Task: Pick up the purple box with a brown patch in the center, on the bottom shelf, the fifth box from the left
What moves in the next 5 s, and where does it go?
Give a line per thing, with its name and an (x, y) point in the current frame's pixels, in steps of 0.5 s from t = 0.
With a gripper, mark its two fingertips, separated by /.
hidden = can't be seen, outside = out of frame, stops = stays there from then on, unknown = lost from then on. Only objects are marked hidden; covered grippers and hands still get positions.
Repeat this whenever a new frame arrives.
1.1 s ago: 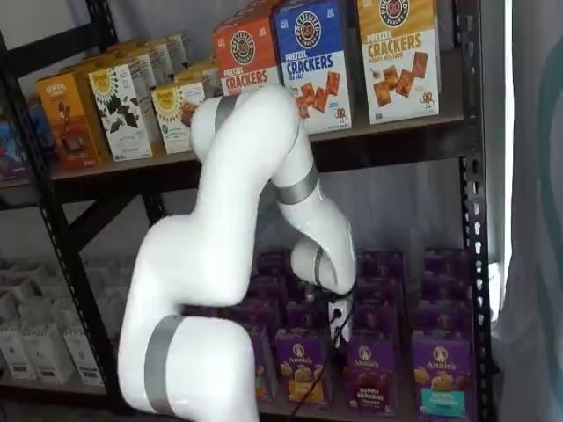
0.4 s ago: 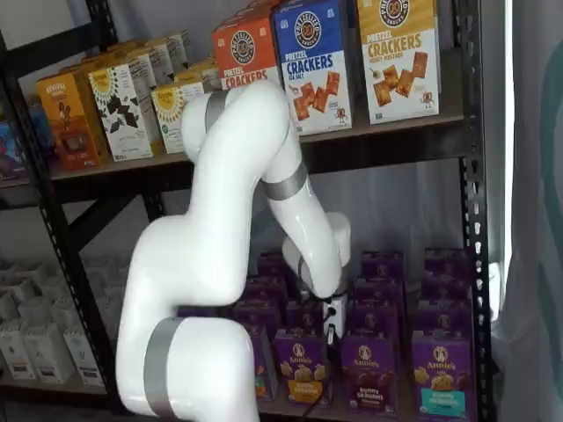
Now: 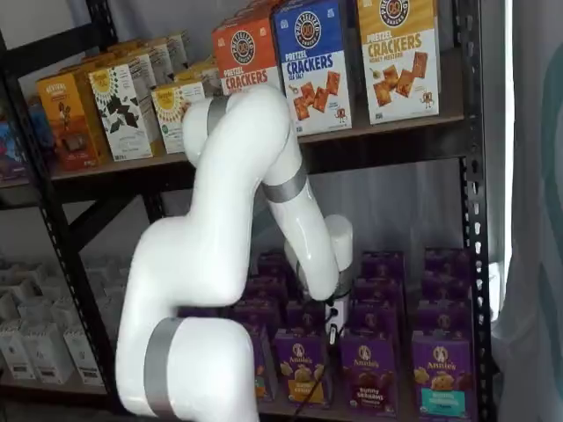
gripper: (334, 354)/(339, 321) (341, 352)/(345, 320) (349, 359)/(352, 328) (353, 367)/(356, 336) (353, 366)/(356, 338) (353, 362)/(356, 340) (352, 363)/(355, 342) (353, 360)/(355, 345) (353, 359)/(355, 347) (352, 360)/(353, 348) (344, 361)/(345, 349)

